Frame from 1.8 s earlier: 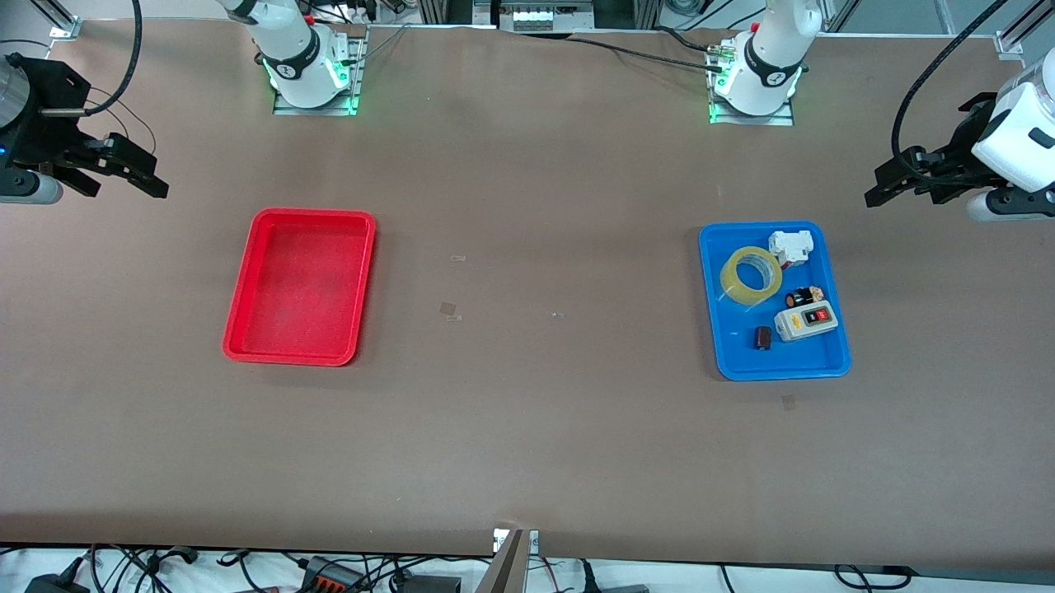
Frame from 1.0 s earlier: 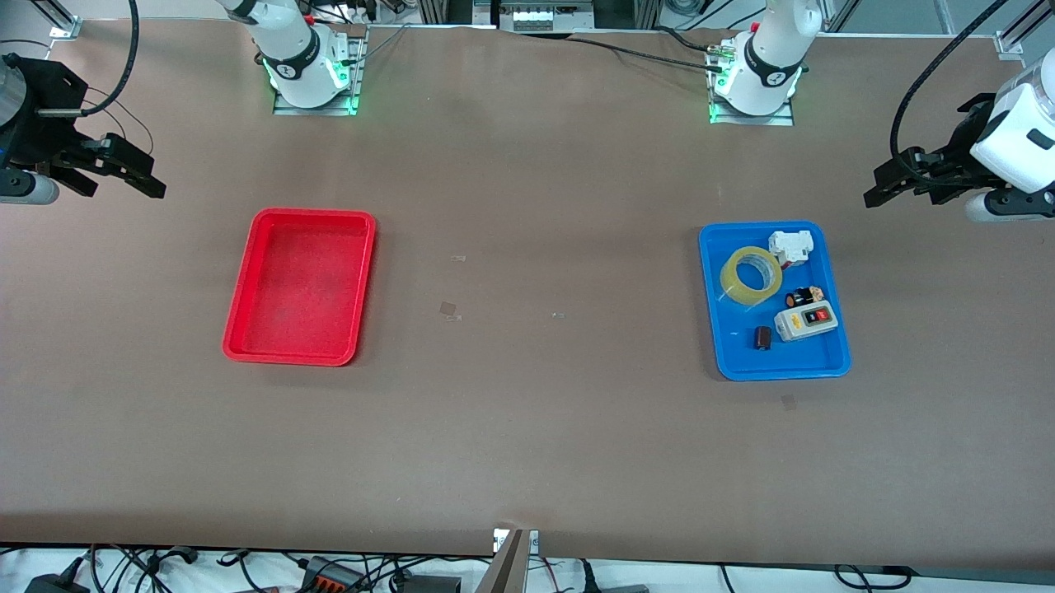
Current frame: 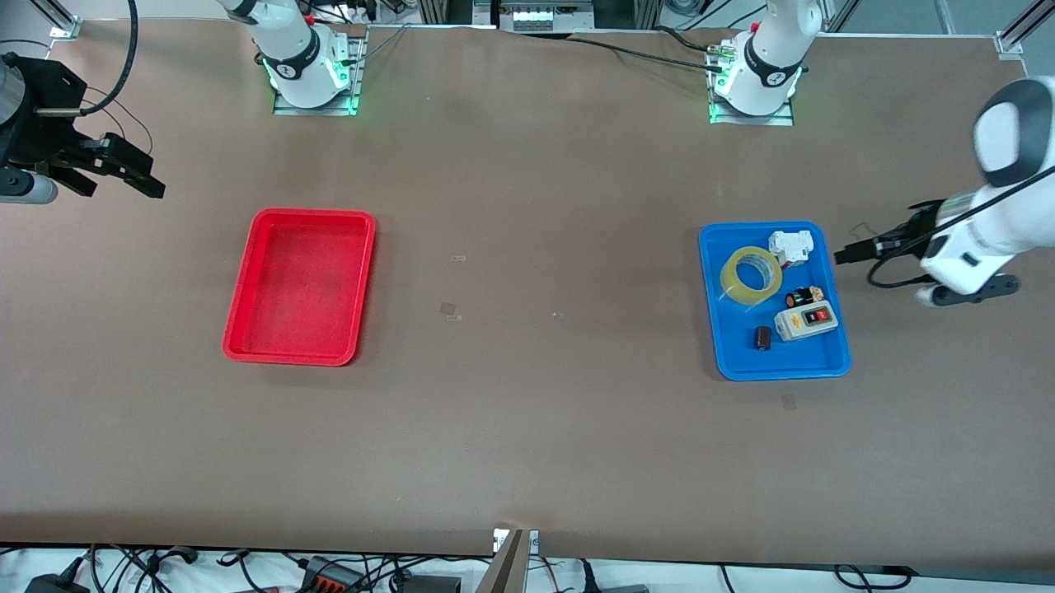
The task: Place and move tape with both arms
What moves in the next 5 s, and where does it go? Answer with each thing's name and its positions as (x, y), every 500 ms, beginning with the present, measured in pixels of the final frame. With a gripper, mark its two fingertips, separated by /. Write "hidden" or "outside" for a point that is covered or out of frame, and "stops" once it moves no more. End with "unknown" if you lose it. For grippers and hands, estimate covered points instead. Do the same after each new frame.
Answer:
yellow tape roll: (750, 275) (750, 275) (750, 275) (750, 275) (750, 275) (747, 277) (705, 270) (646, 257) (588, 245) (543, 246) (510, 249)
robot's left gripper: (842, 258)/(891, 250) (785, 276)/(829, 271) (769, 278)/(812, 275) (751, 279)/(792, 278) (747, 277)/(788, 276) (761, 279)/(771, 278) (768, 281)/(778, 280) (753, 271)/(764, 270) (623, 247)/(635, 247) (536, 239)/(546, 239) (522, 248)/(536, 248)

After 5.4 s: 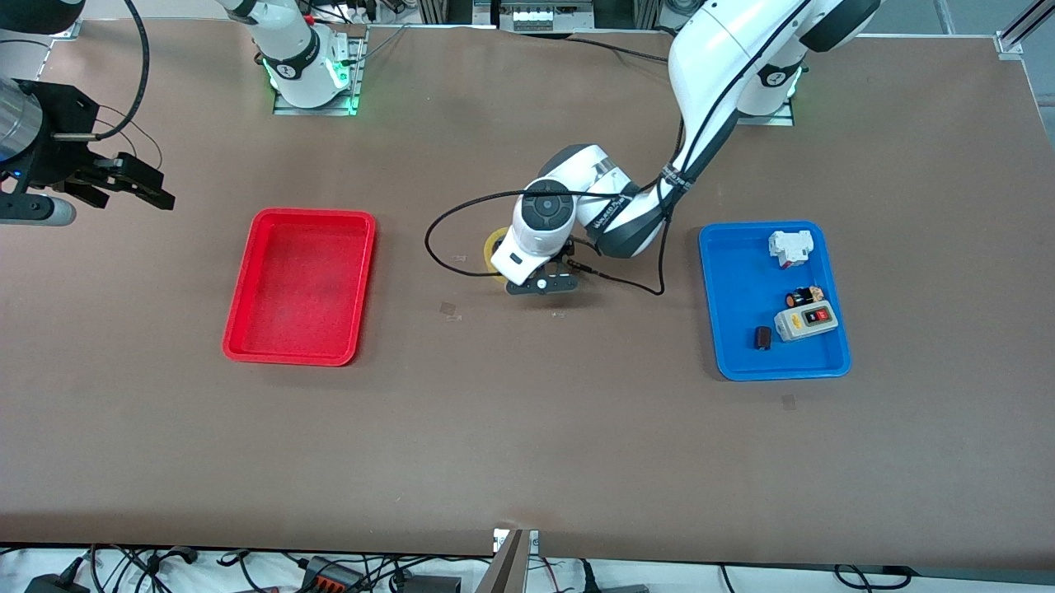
yellow tape roll: (511, 255) (511, 255) (511, 255) (511, 255) (511, 255) (511, 255) (511, 255) (508, 257) (480, 263) (420, 265) (362, 269)
robot's left gripper: (509, 258)/(550, 255) (571, 276)/(620, 264) (682, 269)/(735, 254) (805, 261)/(863, 247) (918, 223)/(981, 213) (896, 210)/(956, 208) (909, 201)/(970, 198) stops
robot's right gripper: (97, 196)/(161, 200) (155, 206)/(217, 206) (285, 215)/(341, 214) (404, 230)/(453, 230) (446, 243)/(490, 242) (463, 251)/(504, 249) (467, 254)/(504, 252) (482, 257)/(491, 256) (453, 260)/(462, 261) (390, 260)/(400, 262) (328, 262)/(338, 263)

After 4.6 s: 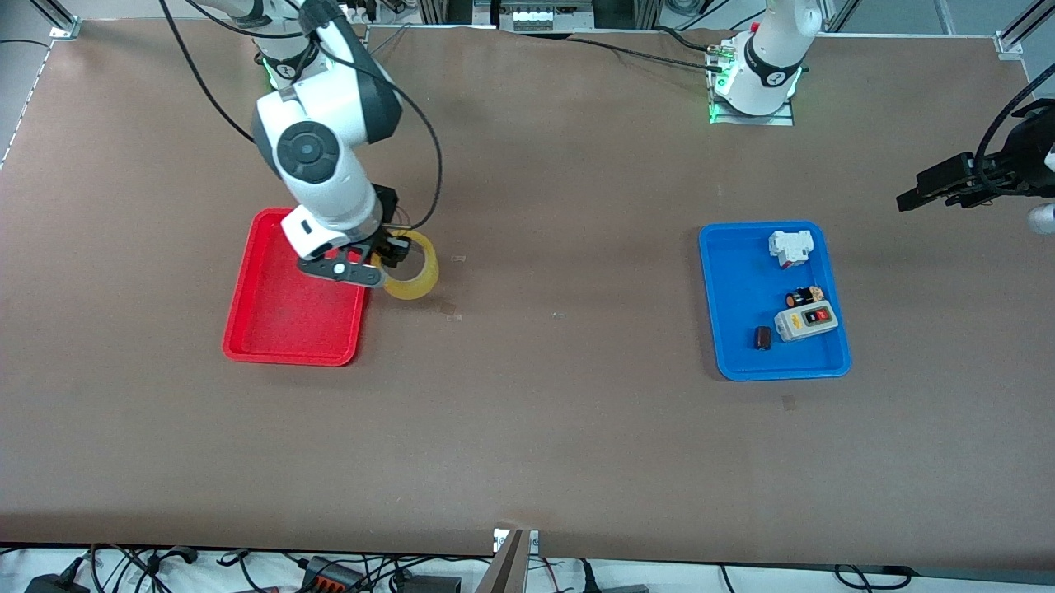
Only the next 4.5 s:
yellow tape roll: (407, 265) (349, 270) (310, 273) (295, 276) stops
robot's left gripper: (909, 201)/(971, 199) (907, 202)/(968, 199) (902, 202)/(968, 199) (884, 201)/(950, 201) (886, 202)/(952, 201) (888, 204)/(955, 203) (886, 205)/(952, 203) (866, 203)/(930, 203) stops
robot's right gripper: (374, 258)/(384, 260) (316, 264)/(326, 266) (273, 270)/(283, 271) (269, 275)/(278, 275) (260, 277)/(289, 278) (214, 286)/(260, 287) (140, 251)/(198, 254) (88, 186)/(155, 189) (78, 181)/(146, 184) (90, 184)/(157, 188)

